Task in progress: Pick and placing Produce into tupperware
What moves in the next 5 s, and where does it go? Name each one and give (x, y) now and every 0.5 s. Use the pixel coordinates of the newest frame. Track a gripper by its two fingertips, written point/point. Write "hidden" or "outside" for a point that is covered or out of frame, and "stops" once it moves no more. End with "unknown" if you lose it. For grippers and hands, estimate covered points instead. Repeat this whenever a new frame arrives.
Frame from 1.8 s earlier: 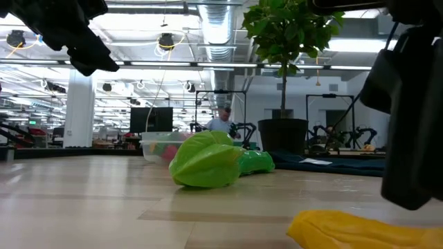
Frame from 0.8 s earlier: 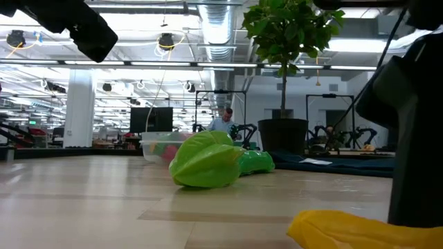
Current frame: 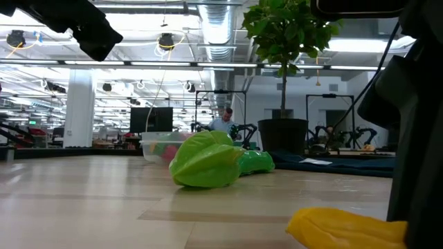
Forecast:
yellow toy vegetable: (404, 241) (401, 237) (376, 217) (347, 178) (316, 110) (285, 41) (256, 7) (240, 22) (225, 30) (211, 44) (201, 65)
robot's left gripper: (121, 38)/(105, 20) (121, 38)/(105, 20) (121, 38)/(105, 20) (121, 38)/(105, 20) (121, 38)/(105, 20) (121, 38)/(104, 20) (121, 38)/(104, 21) (119, 38)/(101, 20) (118, 38)/(101, 20) (116, 36)/(98, 18) (116, 36)/(97, 17)
robot's right gripper: outside outside (385, 235)/(385, 235) (320, 167)/(320, 168) (318, 118)/(318, 119) (283, 43)/(283, 43) (251, 6)/(252, 7) (239, 25)/(239, 25) (227, 32)/(228, 32) (206, 40)/(206, 40) (188, 67)/(188, 67)

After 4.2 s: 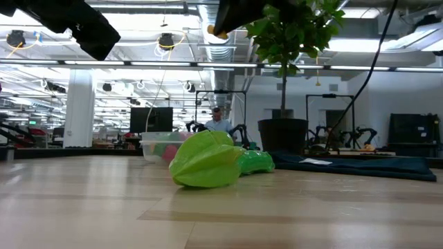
yellow toy vegetable: (217, 32) (207, 53) (197, 74) (189, 91) (192, 98) hidden hidden hidden hidden hidden hidden
robot's left gripper: (119, 38)/(101, 20) (116, 36)/(97, 17) (116, 36)/(97, 17) (117, 37)/(98, 19) (119, 38)/(101, 21) (121, 39)/(104, 22) (121, 41)/(109, 22) (131, 49)/(126, 32) (142, 76)/(131, 58) (147, 104)/(139, 74) (196, 103)/(199, 67)
robot's right gripper: (218, 35)/(219, 35) (204, 48)/(204, 48) (188, 78)/(189, 79) (187, 93)/(188, 94) (190, 97)/(193, 98) (186, 96)/(189, 97) (176, 83)/(180, 86) (211, 80)/(216, 84) (305, 72)/(310, 75) (348, 77)/(353, 80) (394, 74)/(397, 74)

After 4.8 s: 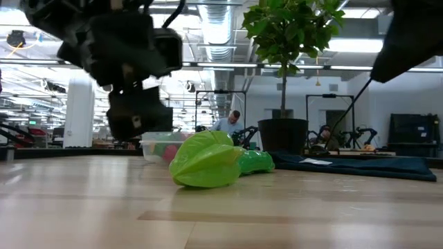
robot's left gripper: (166, 117)/(163, 82) (214, 105)/(225, 75) (224, 93)/(234, 62) (200, 123)/(213, 100) (191, 130)/(207, 107) (192, 127)/(214, 93) (191, 139)/(215, 104) (198, 150)/(223, 113) (192, 154)/(217, 117) (189, 156)/(212, 119) (188, 156)/(211, 119)
robot's right gripper: (373, 80)/(376, 81) (421, 62)/(423, 62) (432, 62)/(434, 62) (432, 62)/(434, 63) (425, 63)/(427, 64) (426, 63)/(428, 63) (426, 63)/(428, 63) (437, 62)/(438, 62) (431, 59)/(432, 59) (430, 59)/(432, 59) (426, 60)/(428, 60)

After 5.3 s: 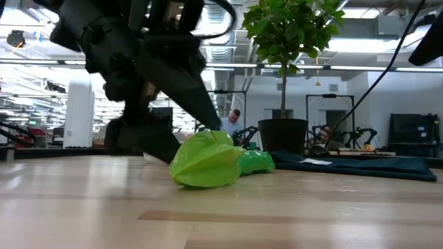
light green starfruit: (206, 160) (220, 160) (230, 160) (232, 160) (257, 134) (288, 74) (270, 43) (219, 64) (187, 91) (182, 107) (179, 122)
robot's left gripper: (187, 167)/(210, 130) (203, 180)/(230, 142) (211, 172)/(228, 147) (214, 168)/(226, 150) (236, 146)/(247, 125) (275, 86)/(284, 62) (265, 48)/(271, 28) (207, 66)/(213, 58) (174, 92)/(180, 90) (173, 104)/(179, 103) (172, 121)/(177, 121)
robot's right gripper: (414, 63)/(416, 63) (415, 68)/(416, 67) (415, 68)/(416, 68) (415, 68)/(417, 69) (415, 68)/(417, 69) (416, 69)/(418, 69) (416, 69)/(418, 69) (416, 69)/(418, 70) (413, 70)/(415, 70) (408, 71)/(410, 71) (408, 73)/(410, 73)

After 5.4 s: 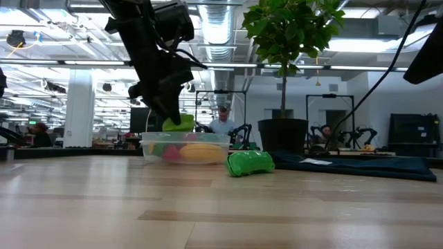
light green starfruit: (179, 124) (173, 131) (171, 132) stops
robot's left gripper: (171, 123)/(177, 123) (169, 122)/(180, 122) (181, 91)/(188, 82) (142, 51)/(141, 34) (110, 15)/outside (87, 27)/outside (69, 48)/(54, 15) (64, 68)/(53, 41) (42, 89)/(25, 64) (55, 88)/(43, 66) (56, 88)/(44, 66)
robot's right gripper: (409, 80)/(411, 81) (409, 80)/(411, 81) (392, 85)/(394, 84) (346, 91)/(347, 90) (274, 81)/(274, 81) (259, 86)/(257, 87) (249, 93)/(247, 93) (242, 98)/(240, 100) (232, 113)/(227, 115) (243, 114)/(230, 120) (250, 121)/(236, 125)

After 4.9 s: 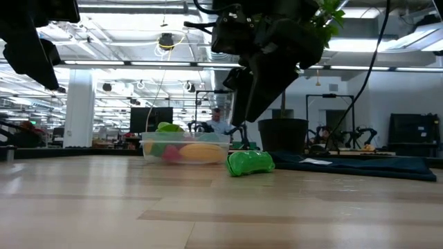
green pea pod: (250, 163) (250, 163) (250, 163) (250, 163) (250, 163) (250, 163) (267, 163) (281, 163) (294, 163) (307, 163) (307, 163)
robot's left gripper: (56, 88)/(44, 66) (57, 87)/(45, 66) (57, 87)/(45, 66) (57, 87)/(45, 66) (57, 87)/(46, 66) (59, 87)/(48, 66) (57, 87)/(46, 65) (56, 87)/(45, 65) (59, 86)/(47, 65) (65, 87)/(50, 72) (69, 86)/(51, 73)
robot's right gripper: (250, 120)/(236, 125) (259, 140)/(245, 143) (257, 139)/(244, 142) (254, 138)/(241, 141) (251, 137)/(239, 140) (247, 134)/(234, 137) (247, 152)/(236, 153) (299, 158)/(278, 160) (271, 137)/(262, 144) (288, 138)/(296, 140) (291, 139)/(308, 139)

